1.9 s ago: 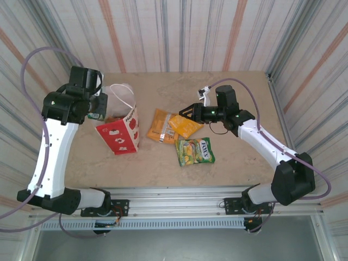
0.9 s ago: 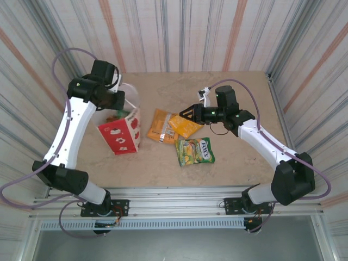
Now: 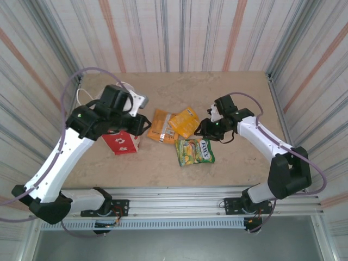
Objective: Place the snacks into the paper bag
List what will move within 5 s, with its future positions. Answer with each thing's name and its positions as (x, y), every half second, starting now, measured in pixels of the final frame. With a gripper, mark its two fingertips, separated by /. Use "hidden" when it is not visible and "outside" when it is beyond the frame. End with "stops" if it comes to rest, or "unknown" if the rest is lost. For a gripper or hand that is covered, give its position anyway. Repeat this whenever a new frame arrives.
yellow snack packet: (185, 122) (185, 122) (185, 122) (185, 121) (186, 117) (189, 105) (187, 101) (183, 100) (177, 97) (130, 67) (108, 96)
robot's left gripper: (142, 122)/(150, 125) (159, 128)/(166, 130) (163, 127)/(171, 129) (164, 126)/(172, 128) (164, 122)/(172, 124) (159, 110)/(169, 110) (167, 104)/(176, 104) (174, 103)/(179, 103) (172, 100)/(173, 100) (126, 72)/(128, 72) (104, 92)/(106, 93)
robot's right gripper: (195, 134)/(203, 137) (193, 129)/(199, 136) (190, 126)/(195, 133) (189, 128)/(191, 131) (191, 122)/(192, 122) (200, 108)/(200, 108) (197, 108)/(197, 108) (192, 107)/(192, 107) (190, 106)/(192, 106) (184, 110)/(187, 110) (182, 115)/(185, 115)

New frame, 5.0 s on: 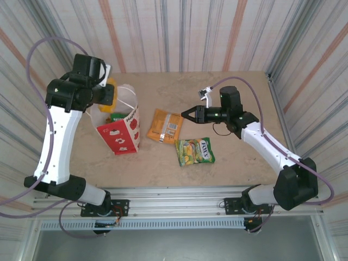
yellow snack packet: (108, 96) (109, 110) (115, 117) hidden hidden hidden hidden hidden hidden (119, 118) (119, 118)
orange snack packet: (165, 126) (165, 126) (165, 126) (165, 126) (165, 126) (165, 126) (163, 125) (166, 121) (173, 113) stops
robot's left gripper: (105, 93)/(106, 93) (104, 107)/(107, 107) (101, 103)/(114, 104) (124, 110)/(135, 112) (149, 136)/(157, 138) (151, 134)/(160, 135) (153, 132)/(162, 133) (152, 126)/(162, 127) (152, 119)/(163, 123) (161, 116)/(173, 126) (168, 112)/(175, 119)
robot's right gripper: (182, 115)/(185, 115) (181, 117)/(184, 117) (181, 118)/(185, 118) (184, 124)/(190, 126) (179, 127)/(187, 131) (174, 127)/(181, 130) (175, 127)/(176, 127) (176, 117)/(176, 117) (180, 106)/(180, 106) stops

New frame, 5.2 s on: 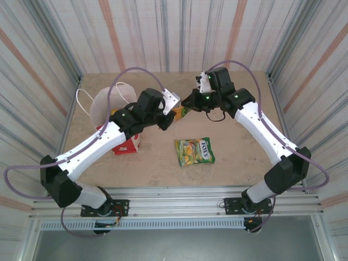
orange snack packet: (175, 111) (170, 95) (147, 88) (115, 93) (106, 97) (109, 93) (108, 96) (106, 100) (105, 104) (104, 106) (105, 107)
robot's left gripper: (172, 111)/(175, 114) (167, 99)/(167, 99) (131, 72)/(132, 72) (97, 85)/(97, 85) (102, 98)/(102, 98) (104, 90)/(104, 90) (103, 98)/(103, 98) (106, 105)/(106, 105) (103, 100)/(112, 101) (100, 106)/(109, 106) (98, 107)/(107, 107)
robot's right gripper: (182, 105)/(182, 105) (191, 97)/(199, 99) (191, 101)/(198, 103) (188, 103)/(195, 105) (185, 108)/(192, 109) (184, 108)/(191, 110) (183, 109)/(190, 111) stops

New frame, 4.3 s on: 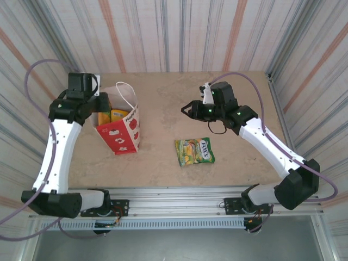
orange snack packet: (104, 106) (105, 107) (106, 108) (107, 109) (107, 109) (108, 110) (108, 110) (109, 110) (107, 110) (112, 106) (115, 106)
robot's left gripper: (97, 101)/(106, 100) (100, 108)/(109, 107) (97, 108)/(104, 108) (107, 110)/(108, 110) (123, 112)/(127, 112) (118, 97)/(126, 96) (103, 103)/(111, 102) (108, 111)/(108, 111) (103, 100)/(103, 100) (118, 100)/(118, 99) (118, 103)/(120, 102)

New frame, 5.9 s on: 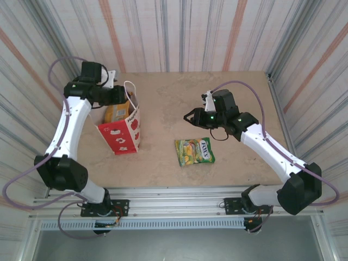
green Fox's candy packet: (195, 151) (195, 151) (195, 151) (195, 151) (195, 151) (195, 151) (191, 144) (188, 136) (184, 132) (178, 129) (172, 127)
robot's left gripper: (119, 99)/(130, 97) (121, 109)/(127, 109) (122, 115)/(131, 115) (115, 95)/(128, 97) (143, 133)/(153, 138) (144, 134)/(154, 139) (144, 136)/(154, 140) (148, 133)/(158, 137) (158, 121)/(170, 128) (169, 125)/(176, 130) (170, 127)/(172, 128)
robot's right gripper: (185, 118)/(191, 120) (185, 118)/(191, 120) (186, 119)/(192, 121) (190, 125)/(197, 126) (201, 145)/(211, 146) (199, 151)/(211, 152) (202, 151)/(205, 151) (201, 137)/(204, 136) (189, 132)/(190, 130) (186, 131)/(187, 128) (184, 128)/(185, 125)

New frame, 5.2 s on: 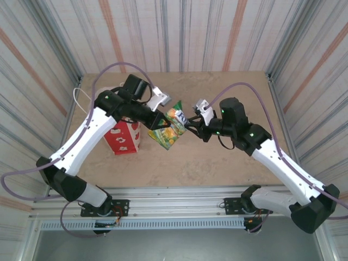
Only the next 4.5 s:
green Fox's candy packet: (170, 126) (136, 105) (103, 84) (110, 100) (117, 105) (120, 108) (119, 112) stops
robot's left gripper: (167, 124)/(169, 125) (119, 86)/(121, 86) (99, 86)/(102, 86) (108, 102)/(110, 102) (115, 106)/(117, 105) (112, 110)/(120, 107) (105, 103)/(114, 103) (112, 110)/(122, 109) (108, 100)/(122, 98) (124, 95)/(131, 92)
robot's right gripper: (185, 127)/(189, 122) (187, 130)/(193, 126) (186, 132)/(192, 128) stops

